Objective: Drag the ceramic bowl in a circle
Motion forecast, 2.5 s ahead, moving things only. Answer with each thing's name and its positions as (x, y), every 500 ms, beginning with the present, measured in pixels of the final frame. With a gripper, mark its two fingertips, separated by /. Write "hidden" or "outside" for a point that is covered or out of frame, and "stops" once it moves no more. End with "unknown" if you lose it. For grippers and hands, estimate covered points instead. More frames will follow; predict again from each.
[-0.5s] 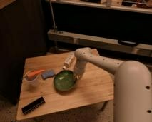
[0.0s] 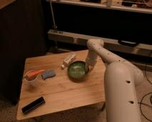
green ceramic bowl: (78, 70) (89, 74) (90, 81) (84, 96) (69, 101) (61, 98)
robot's right gripper: (88, 71)/(87, 71) (98, 76)/(97, 76) (99, 85)/(99, 85) (93, 99)/(92, 99) (76, 101)/(75, 101) (73, 90)/(72, 90)

